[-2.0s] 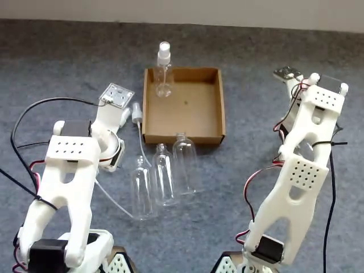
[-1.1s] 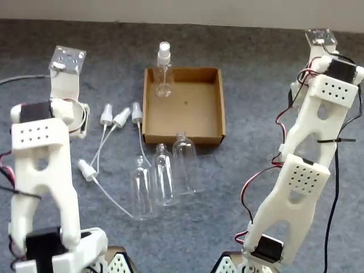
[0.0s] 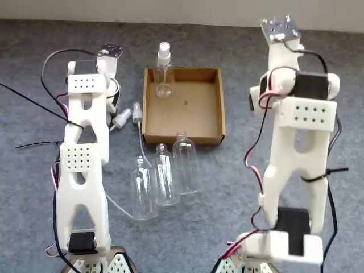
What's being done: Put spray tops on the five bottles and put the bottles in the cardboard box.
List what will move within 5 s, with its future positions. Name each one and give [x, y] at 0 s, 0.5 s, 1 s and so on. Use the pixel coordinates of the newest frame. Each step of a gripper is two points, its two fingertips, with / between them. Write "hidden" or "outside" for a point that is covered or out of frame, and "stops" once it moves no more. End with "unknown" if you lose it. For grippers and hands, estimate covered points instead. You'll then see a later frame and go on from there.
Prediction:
clear plastic bottle: hidden hidden [221, 120] [201, 125] [199, 136] [199, 136] [199, 136] [199, 137] [201, 137] stops
white spray top with tube: hidden [78, 113] [72, 94] [129, 72] [186, 51] [195, 49] [197, 64] [196, 94] [196, 110] [196, 113] [196, 115]
left gripper: [101, 115]/[111, 117] [77, 97]/[88, 97] [64, 63]/[83, 64] [119, 35]/[145, 38] [181, 13]/[204, 16] [191, 12]/[214, 15] [193, 33]/[213, 39] [191, 73]/[208, 81] [189, 97]/[204, 105] [186, 100]/[200, 107] [185, 97]/[197, 103]
right gripper: [255, 104]/[281, 100] [234, 117]/[260, 110] [203, 109]/[229, 100] [183, 114]/[206, 104] [180, 126]/[203, 114] [180, 126]/[203, 115] [180, 126]/[202, 115] [179, 128]/[202, 116] [182, 126]/[204, 115] [185, 125]/[205, 115] [186, 125]/[205, 117]

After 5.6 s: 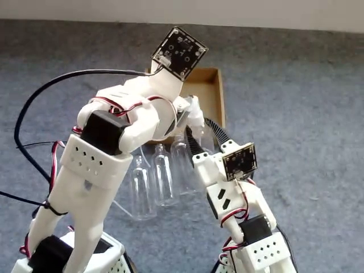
clear plastic bottle: [202, 138] [200, 141] [202, 134] [195, 116] [178, 104] [163, 94] [160, 94] [160, 95] [161, 97] stops
clear plastic bottle: [185, 165] [176, 165] stops
clear plastic bottle: [164, 176] [156, 178] stops
clear plastic bottle: [143, 189] [134, 191] stops
white spray top with tube: [197, 117] [198, 120] [199, 110] [192, 91] [174, 80] [158, 72] [155, 73] [156, 74] [159, 78] [163, 81] [163, 81]
left gripper: [183, 94]/[193, 98] [177, 93]/[186, 96] [126, 95]/[137, 98] [73, 124]/[85, 125] [71, 147]/[81, 147] [69, 165]/[77, 165] stops
right gripper: [187, 126]/[205, 118] [190, 126]/[205, 119] [192, 116]/[208, 110] [184, 98]/[200, 90] [166, 86]/[181, 79] [151, 76]/[164, 70] [148, 77]/[162, 71] [149, 78]/[162, 73] [150, 79]/[165, 73] [151, 78]/[170, 71] [152, 78]/[170, 70]

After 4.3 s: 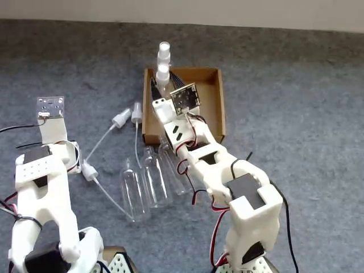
clear plastic bottle: [176, 165] [176, 165] [176, 165] [176, 165] [176, 165] [176, 165] [176, 165] hidden hidden hidden [310, 173]
right gripper: [151, 78]/[170, 71] [151, 78]/[170, 70] [152, 74]/[170, 66] [153, 58]/[169, 49] [155, 65]/[175, 55] [154, 143]/[175, 130] [161, 163]/[184, 150] [180, 156]/[203, 145] [272, 157]/[295, 155] [293, 167]/[316, 166] [291, 162]/[315, 159]

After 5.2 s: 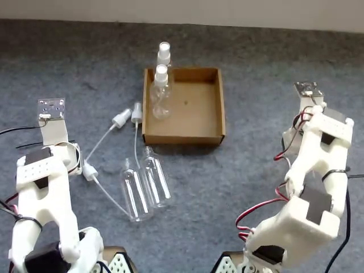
clear plastic bottle: [310, 173] [312, 174] [312, 174] [312, 174] [312, 174] hidden [235, 147] [219, 146] [217, 151] [202, 144] [188, 140]
white spray top with tube: [111, 130] [111, 130] [111, 130] [111, 130] [111, 130] [111, 130] [111, 130] [111, 131] [91, 125] [68, 101] [86, 83]
white spray top with tube: [100, 184] [100, 184] [100, 184] [100, 184] [100, 184] [100, 184] [100, 184] [98, 186] [88, 195] [74, 210] [69, 217]
left gripper: [70, 166]/[78, 166] [70, 166]/[78, 166] [70, 166]/[78, 166] [70, 166]/[78, 166] [69, 161]/[78, 161] [72, 134]/[85, 136] [104, 107]/[123, 115] [112, 108]/[126, 115] [96, 110]/[108, 115] [65, 73]/[80, 75] [79, 48]/[98, 49]
right gripper: [291, 159]/[314, 155] [293, 166]/[316, 159] [294, 167]/[316, 159] [294, 168]/[317, 160] [293, 165]/[316, 158] [280, 145]/[304, 141] [217, 144]/[242, 136] [200, 145]/[226, 135] [200, 150]/[225, 139] [184, 140]/[209, 128] [170, 133]/[194, 120]

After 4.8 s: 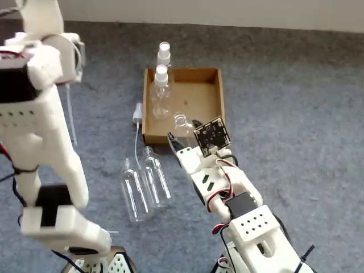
clear plastic bottle: [187, 140] [188, 141] [190, 142] [191, 143] [192, 143] stops
white spray top with tube: [68, 85] [113, 79] [159, 72] [195, 67] [195, 101] [192, 119] [193, 119] [194, 120] [192, 119] [191, 121] [190, 122]
left gripper: [59, 52]/[78, 52] [109, 43]/[128, 46] [160, 35]/[179, 40] [200, 28]/[218, 35] [196, 76]/[212, 84] [189, 104]/[205, 111] [184, 98]/[195, 103] [181, 101]/[189, 104] [183, 92]/[192, 95] [186, 97]/[194, 101] [179, 108]/[188, 111]
right gripper: [169, 133]/[193, 120] [170, 134]/[196, 121] [172, 134]/[198, 121] [173, 135]/[200, 122] stops

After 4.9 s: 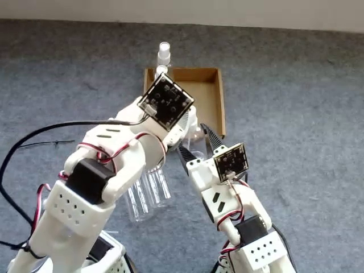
clear plastic bottle: [194, 143] [195, 142] [198, 117] [177, 114] [164, 114] [162, 112] [162, 114] [164, 112] [166, 119] stops
white spray top with tube: [189, 122] [192, 120] [198, 95] [175, 94] [162, 96] [159, 95] [160, 97] [163, 95] [166, 105] [167, 109] [166, 106]
left gripper: [180, 107]/[189, 110] [177, 110]/[186, 114] [90, 140]/[99, 142] [89, 153]/[98, 155] [88, 161]/[97, 162] stops
right gripper: [175, 136]/[201, 123] [176, 134]/[203, 121] [181, 109]/[209, 96] [161, 106]/[187, 93] [148, 105]/[172, 94] [146, 105]/[169, 94] [147, 107]/[169, 96] [151, 106]/[173, 95] [150, 106]/[177, 94] [149, 107]/[180, 93] [148, 102]/[179, 88]

